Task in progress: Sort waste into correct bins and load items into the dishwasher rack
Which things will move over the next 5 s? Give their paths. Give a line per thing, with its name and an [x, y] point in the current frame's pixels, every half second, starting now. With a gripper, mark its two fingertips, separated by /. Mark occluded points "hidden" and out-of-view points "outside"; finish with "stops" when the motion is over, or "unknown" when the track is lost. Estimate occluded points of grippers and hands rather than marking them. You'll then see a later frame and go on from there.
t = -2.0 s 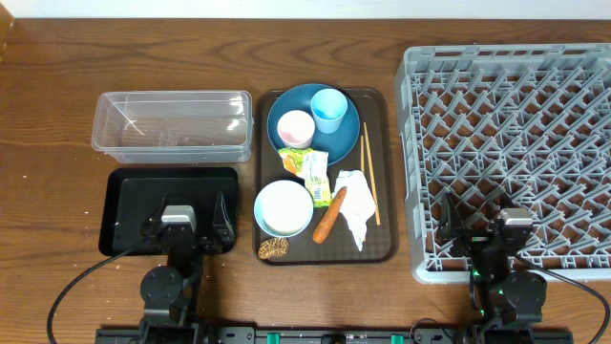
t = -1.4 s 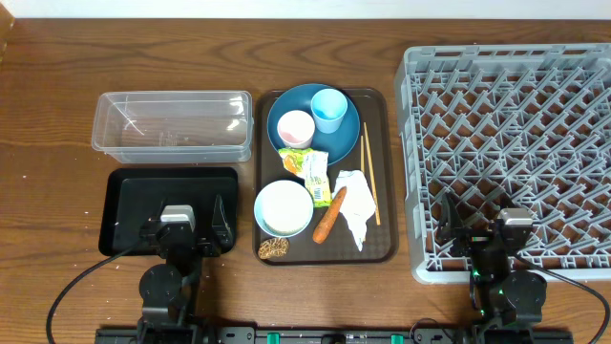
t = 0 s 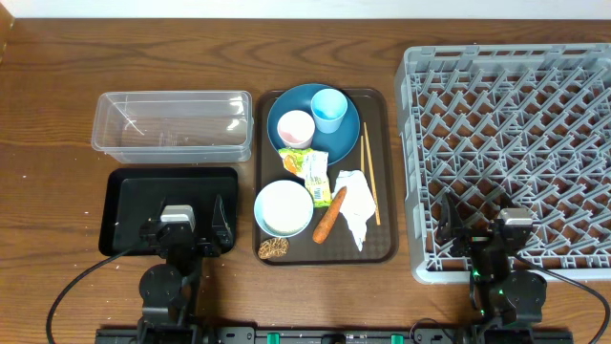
robot's left gripper: [168, 200]/[218, 196] [168, 200]/[218, 196] [168, 200]/[218, 196] [168, 200]/[218, 196] [168, 200]/[218, 196] [180, 194]/[229, 196] [177, 160]/[232, 168] [241, 144]/[286, 159] [279, 156]/[321, 173] [280, 155]/[322, 163] [290, 167]/[330, 171]

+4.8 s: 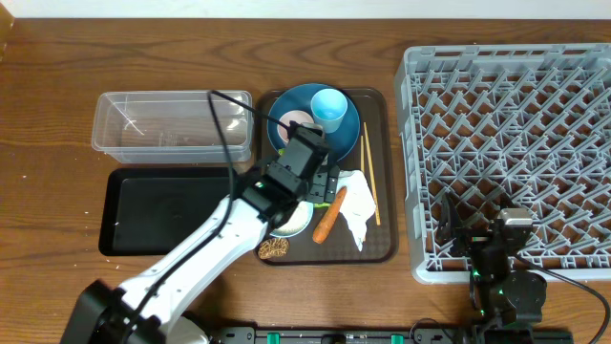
yellow-green snack wrapper: [309, 172] [309, 172] [309, 172] [309, 172] hidden hidden hidden hidden hidden hidden [124, 122]
robot's left gripper: [289, 165]/[330, 172] [292, 166]/[331, 169] [293, 170]/[332, 172] [297, 169]/[329, 171] [307, 171]/[321, 172] [315, 162]/[316, 162] [272, 115]/[273, 115] [164, 93]/[165, 93] [141, 107]/[142, 107] [133, 119]/[148, 109] [113, 109]/[145, 86]

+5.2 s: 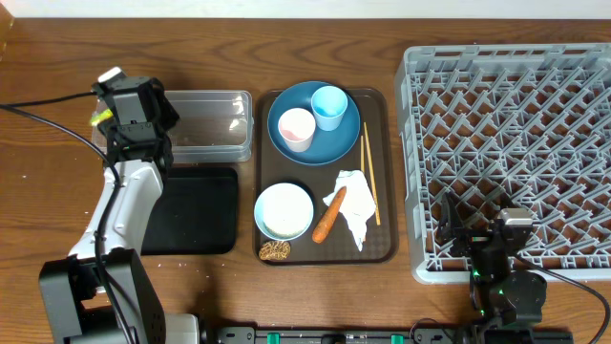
yellow-green snack wrapper: [124, 122] [156, 133] stops
robot's left gripper: [116, 123]/[150, 101] [128, 124]/[167, 101] [208, 138]/[249, 128] [306, 171]/[347, 189] [330, 181]/[368, 204] [341, 189]/[378, 214] [358, 192]/[390, 217] [360, 201]/[381, 218] [358, 198]/[379, 214] [359, 197]/[380, 214] [351, 197]/[373, 211]

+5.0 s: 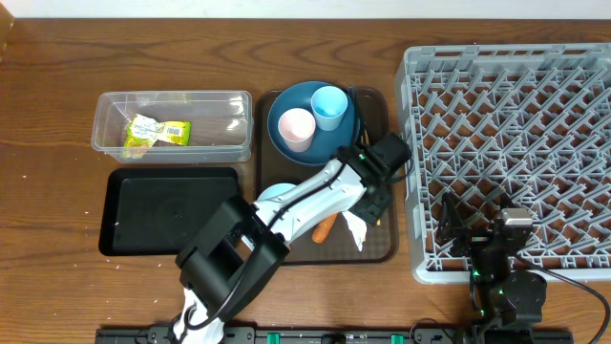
crumpled white napkin: [355, 204] [355, 204] [355, 204] [355, 204] [355, 205] [356, 207] [350, 192] [317, 170] [265, 145] [214, 121] [204, 121]
robot's left gripper: [351, 197]/[373, 211] [347, 196]/[370, 210] [350, 200]/[373, 214] [350, 204]/[372, 217] [355, 206]/[368, 215] [358, 211]/[361, 213] [357, 197]/[358, 197] [344, 153]/[345, 153] [243, 79]/[244, 79] [202, 104]/[203, 103] [200, 110]/[203, 109]

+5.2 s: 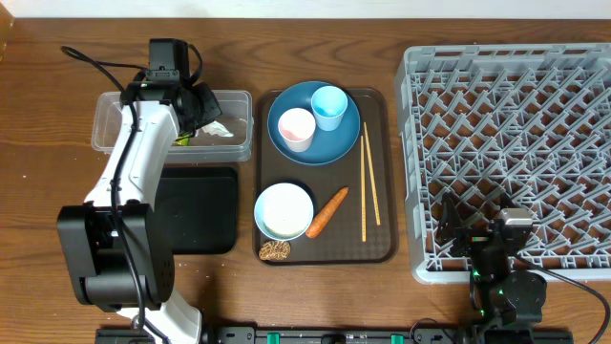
crumpled white napkin: [204, 123] [217, 125] stops
robot's left gripper: [200, 115]/[203, 113] [192, 119]/[211, 109] [183, 146]/[210, 133] [221, 189]/[250, 181] [259, 193]/[295, 192] [277, 194]/[297, 194] [290, 200]/[309, 203] [299, 206]/[317, 209] [303, 206]/[320, 210] [299, 211]/[315, 214] [294, 214]/[305, 215]

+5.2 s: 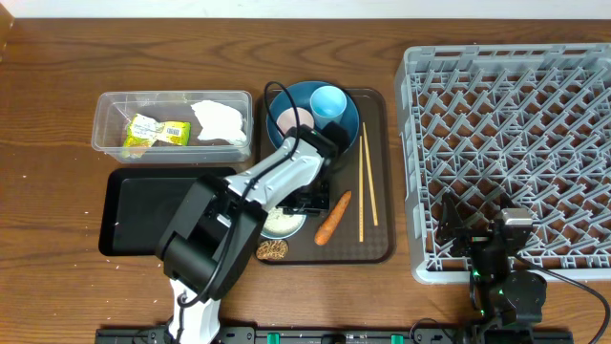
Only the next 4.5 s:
robot's left gripper: [293, 213]/[303, 214] [298, 215]/[300, 215] [297, 216]/[298, 216] [293, 209]/[294, 209] [299, 207]/[303, 207] [293, 209]/[302, 210] [299, 199]/[308, 200] stops

